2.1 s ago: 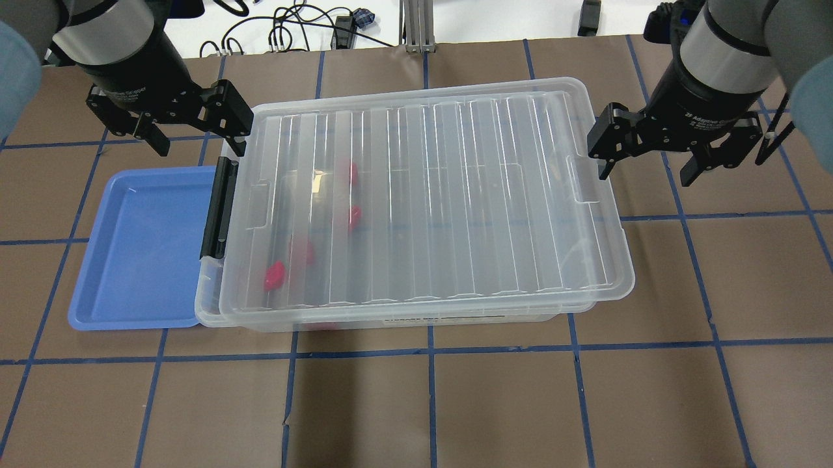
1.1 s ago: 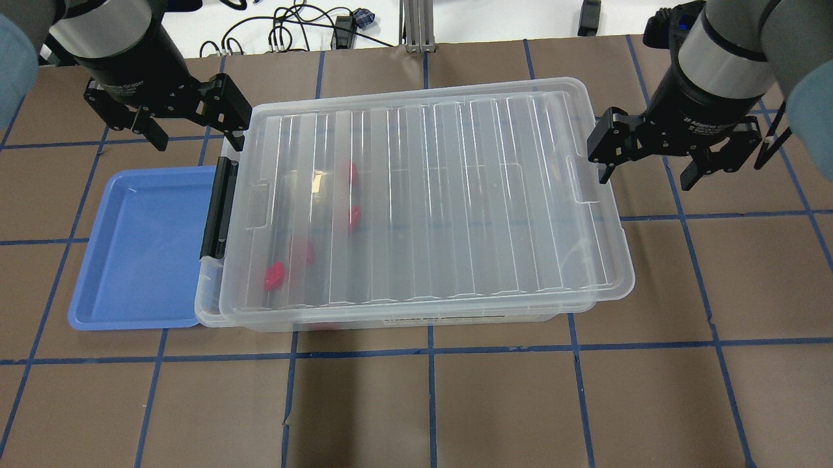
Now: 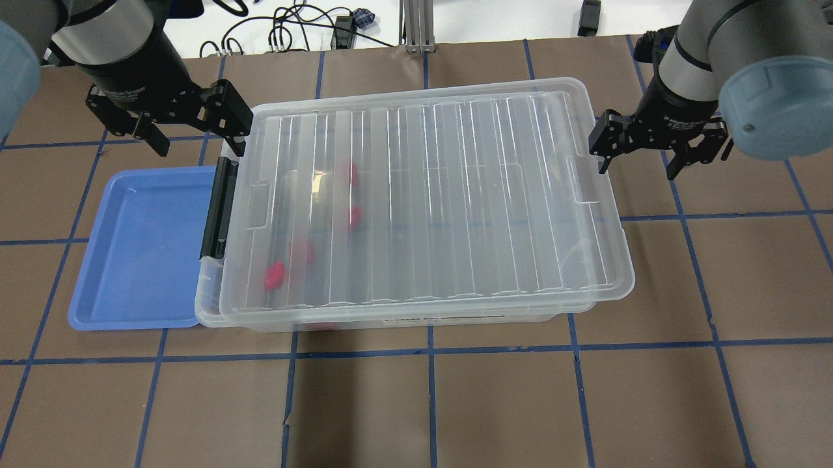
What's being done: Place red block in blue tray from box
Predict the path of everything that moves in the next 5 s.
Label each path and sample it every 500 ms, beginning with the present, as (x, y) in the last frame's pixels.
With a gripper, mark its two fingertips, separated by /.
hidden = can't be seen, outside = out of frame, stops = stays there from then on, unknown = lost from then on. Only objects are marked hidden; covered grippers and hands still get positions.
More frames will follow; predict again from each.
clear plastic lid: (422, 199) (422, 199) (422, 199) (422, 199) (437, 199) (458, 197) (483, 195) (507, 193) (519, 192) stops
robot's left gripper: (170, 151)/(240, 150) (170, 151)/(240, 151) (171, 151)/(241, 151) (171, 151)/(240, 151) (170, 151)/(240, 151) (168, 150)/(239, 150) (170, 151)/(239, 150) (194, 174)/(258, 172) (233, 177)/(290, 168) (252, 210)/(305, 199) (262, 235)/(311, 222)
robot's right gripper: (604, 166)/(667, 172) (597, 174)/(656, 179) (593, 178)/(650, 184) (596, 175)/(654, 178) (609, 173)/(666, 175) (630, 172)/(687, 173) (660, 170)/(717, 169) (679, 168)/(737, 165) (691, 165)/(748, 161) (699, 161)/(758, 157) (728, 144)/(799, 143)

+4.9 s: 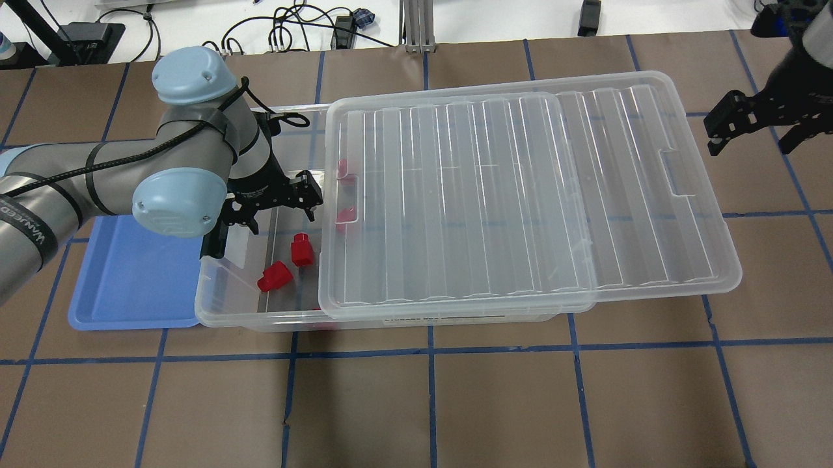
red block: (302, 250) (302, 250) (302, 250) (302, 250) (302, 250) (303, 250) (303, 250) (300, 248) (291, 232) (269, 203) (231, 183)
robot's left gripper: (261, 234)/(311, 221) (270, 247)/(318, 232) (273, 263)/(320, 249) (278, 266)/(323, 253) (282, 261)/(322, 250) (283, 256)/(322, 246) (284, 257)/(323, 248) (294, 254)/(313, 249) (289, 238)/(306, 234) (271, 207)/(290, 203) (221, 178)/(241, 174)
robot's right gripper: (723, 146)/(793, 145) (753, 143)/outside (752, 148)/outside (744, 151)/(825, 154) (732, 153)/(812, 155) (729, 151)/(808, 153) stops

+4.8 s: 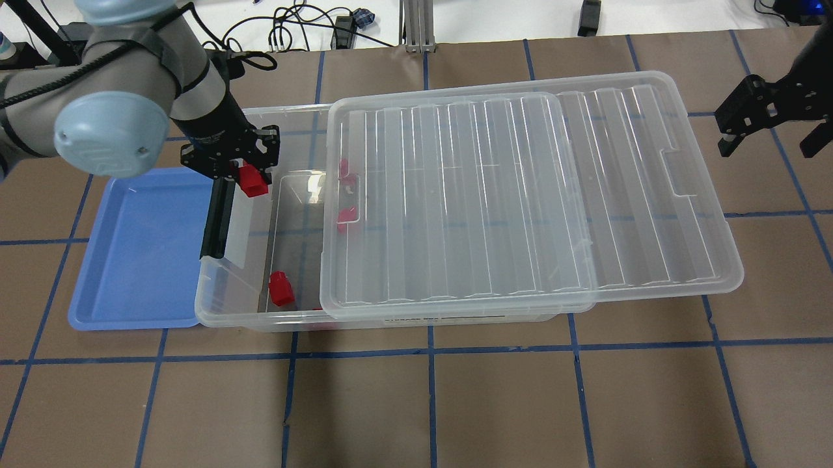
clear plastic lid: (525, 192) (525, 192) (525, 192) (525, 192) (525, 192) (524, 192) (517, 194) (475, 196) (443, 198) (426, 200) (416, 200)
red block: (251, 181) (198, 187) (150, 195) (168, 213) (172, 232) stops
robot's left gripper: (245, 184)/(266, 179) (175, 179)/(195, 175) (150, 197)/(167, 193) (173, 225)/(189, 223) (168, 240)/(185, 237) (130, 213)/(171, 208) (129, 160)/(186, 156) (174, 148)/(236, 150) (202, 161)/(267, 166) (191, 163)/(256, 166) (185, 155)/(251, 158)
robot's right gripper: (725, 150)/(802, 152) (735, 146)/(811, 147) (756, 140)/(828, 140) (742, 146)/(806, 144) (721, 153)/(781, 152) (705, 154)/(763, 154) (694, 159)/(751, 160) (657, 156)/(713, 160) (628, 156)/(684, 162) (611, 157)/(667, 163) (599, 156)/(654, 164)

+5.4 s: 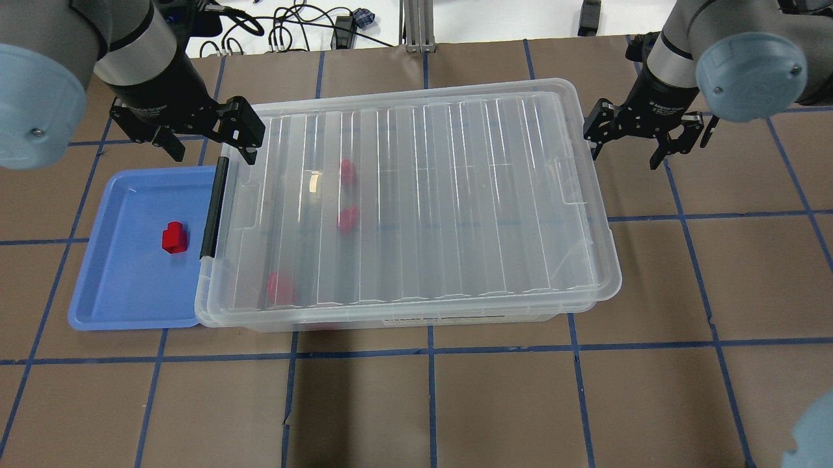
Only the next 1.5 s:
robot's right gripper: (596, 156)/(651, 164) (612, 128)/(673, 137) (605, 134)/(676, 142) (590, 152)/(663, 161)

